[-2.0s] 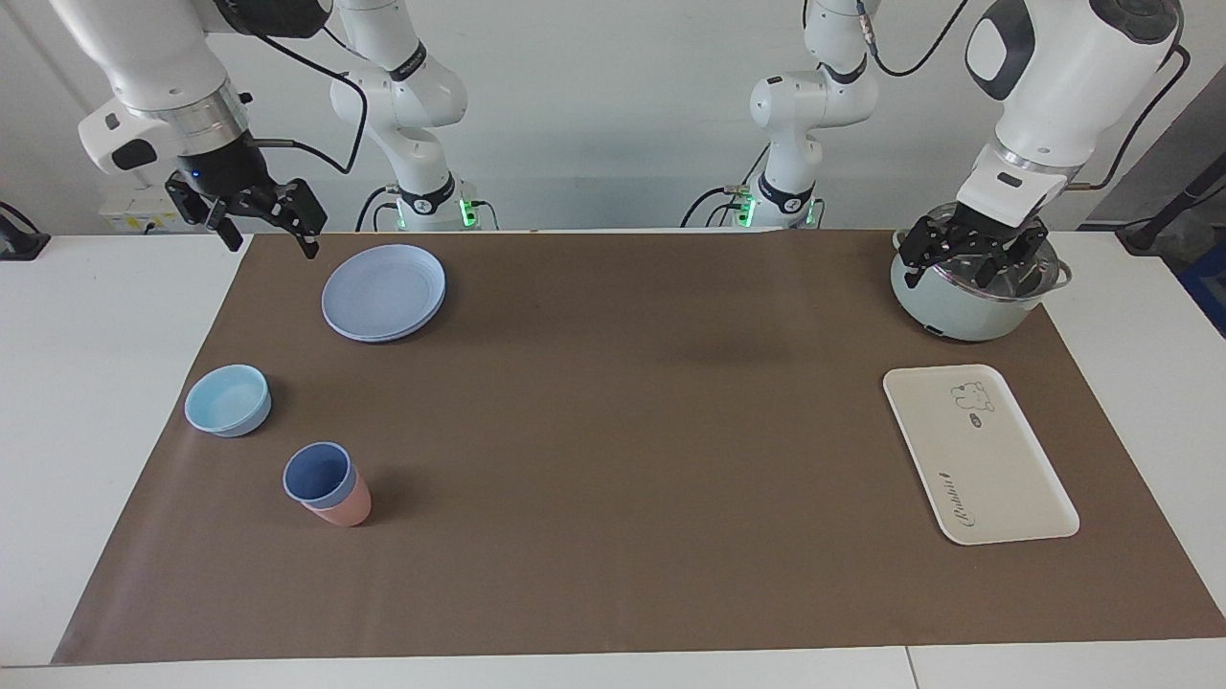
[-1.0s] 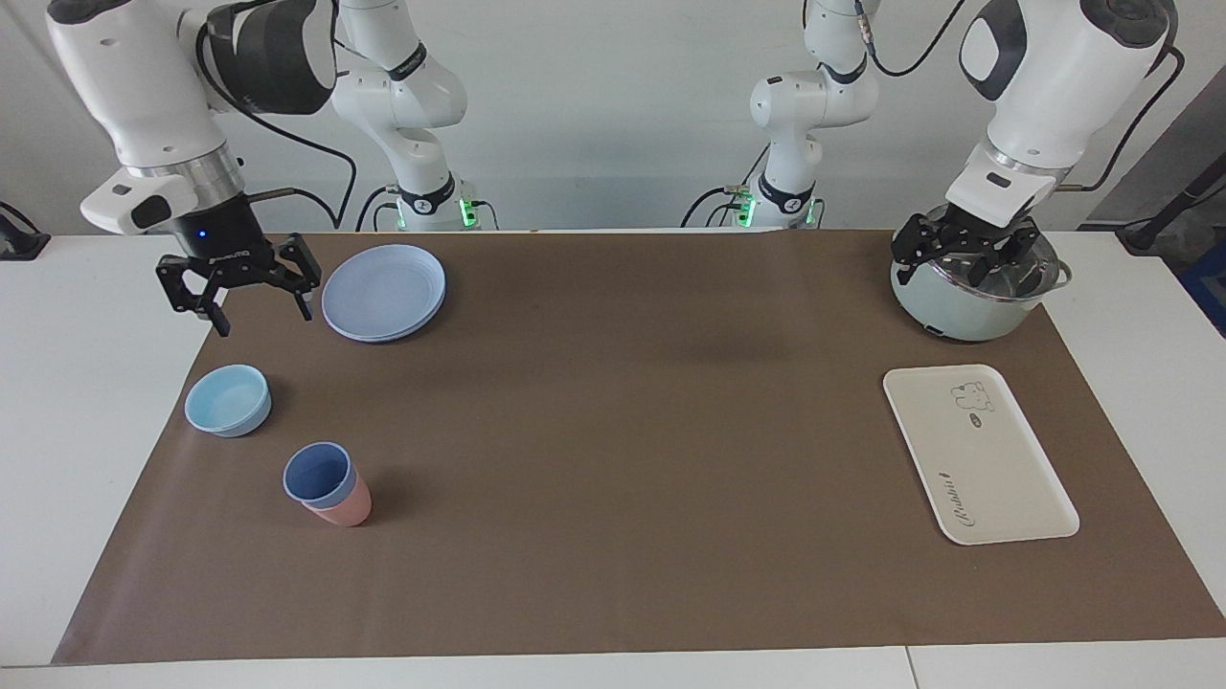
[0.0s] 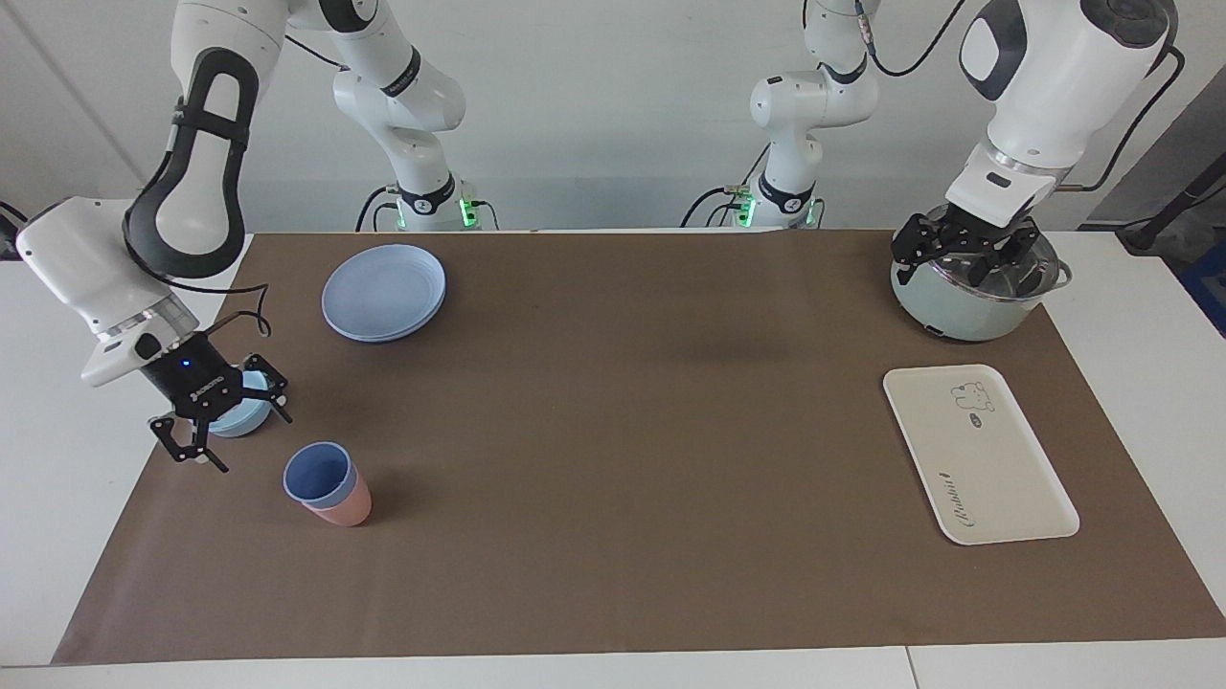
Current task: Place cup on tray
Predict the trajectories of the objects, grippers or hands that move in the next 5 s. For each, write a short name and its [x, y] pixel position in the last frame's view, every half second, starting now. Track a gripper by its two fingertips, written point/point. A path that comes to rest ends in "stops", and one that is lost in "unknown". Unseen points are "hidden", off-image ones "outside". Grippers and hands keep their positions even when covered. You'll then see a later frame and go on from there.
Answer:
blue cup: [326, 480] [326, 480] [326, 480] [326, 480] [328, 486] [359, 418] [450, 339] [497, 317] [528, 314] stops
pink cup: [335, 492] [335, 492] [335, 492] [335, 492] [337, 497] [358, 424] [438, 339] [476, 317] [498, 316] stops
robot's left gripper: [906, 279]/[972, 280] [906, 279]/[972, 280] [906, 279]/[973, 280] [906, 279]/[973, 280] [906, 279]/[973, 280] [906, 279]/[973, 280] [893, 278]/[958, 280] [810, 300]/[856, 307] [671, 350]/[705, 355] [573, 319]/[608, 330] [563, 318]/[577, 322]
robot's right gripper: [228, 470]/[287, 425] [269, 494]/[319, 447] [309, 512]/[357, 464] [317, 517]/[365, 470] [320, 520]/[365, 479] [335, 455]/[386, 415] [424, 362]/[474, 329] [480, 340]/[518, 309] [515, 338]/[543, 308] stops

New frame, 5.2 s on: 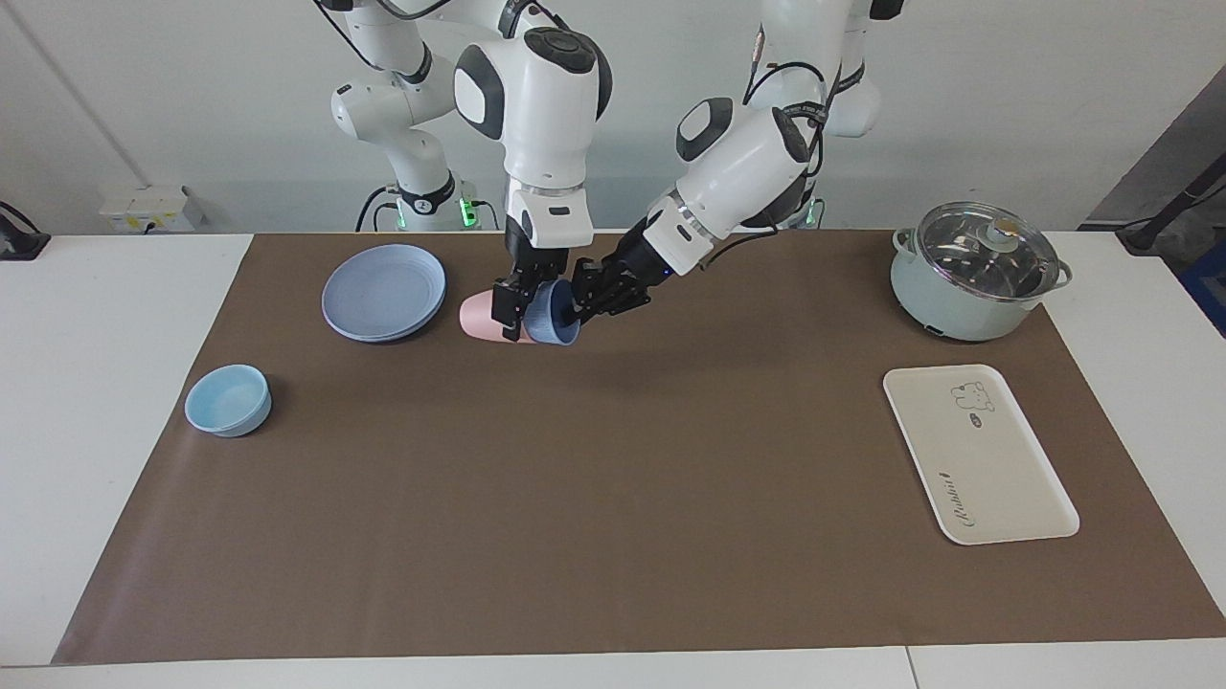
blue cup: [534, 314] [536, 314] [553, 318] [579, 324] [701, 369] [862, 400] [1024, 420] [1016, 435] [1003, 447] stops
pink cup: [502, 316] [502, 316] [498, 322] [497, 330] [476, 345] [426, 398] [369, 463] [345, 488] [343, 498] stops
robot's left gripper: [566, 320]/[574, 322] [570, 322]/[575, 323] [579, 323]/[583, 324] [613, 330]/[616, 331] [742, 371]/[744, 371] [916, 410]/[919, 410] [1072, 413]/[1076, 413] [1049, 426]/[1053, 426] [1037, 437]/[1047, 436] [1024, 427]/[1070, 424] [1036, 349]/[1089, 354]
robot's right gripper: [512, 339]/[541, 309] [511, 339]/[540, 309] [513, 340]/[544, 311] [509, 352]/[542, 321] [461, 373]/[503, 338] [364, 425]/[417, 383] [347, 494]/[400, 453] [317, 517]/[369, 481] [324, 522]/[374, 487] [314, 519]/[375, 481] [321, 499]/[387, 462]

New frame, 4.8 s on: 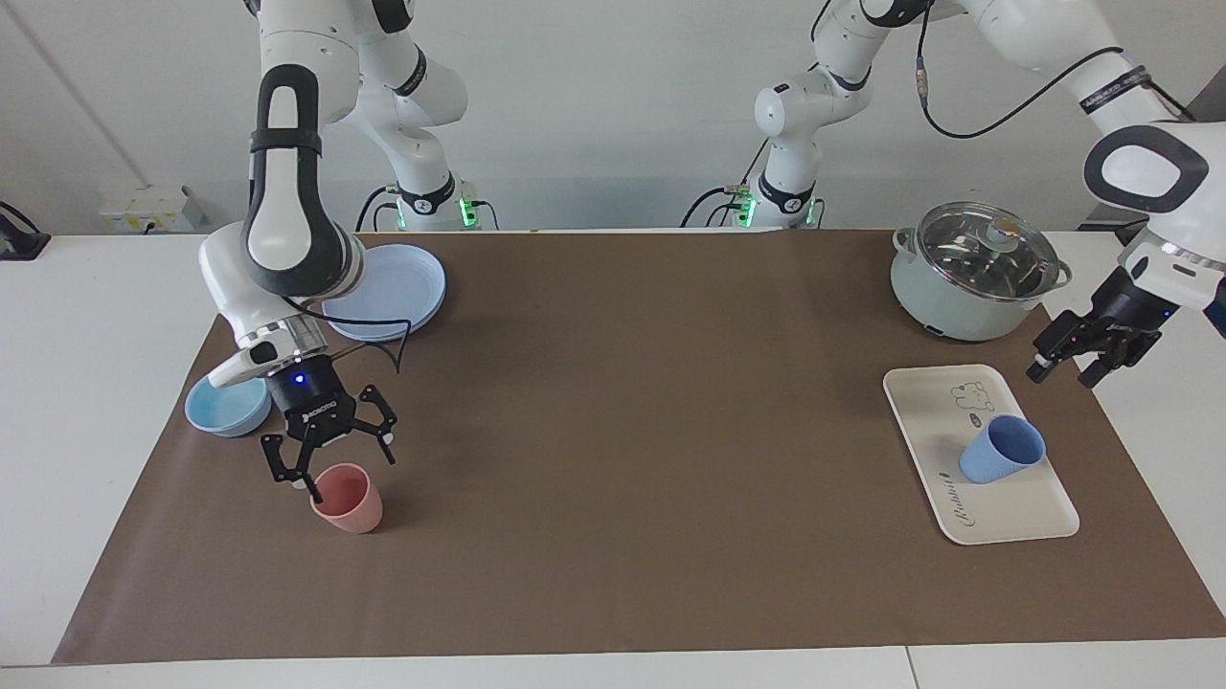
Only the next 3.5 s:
robot's left gripper: [1038, 379]/[1086, 384] [982, 328]/[1045, 332] [932, 270]/[999, 272] [917, 255]/[982, 256] [923, 260]/[989, 261] [924, 259]/[990, 260] [931, 249]/[999, 250] [938, 236]/[1008, 235]
robot's right gripper: [324, 503]/[391, 467] [306, 496]/[373, 457] [271, 436]/[343, 399] [264, 356]/[339, 340] [268, 278]/[336, 280] [260, 231]/[327, 237] stops

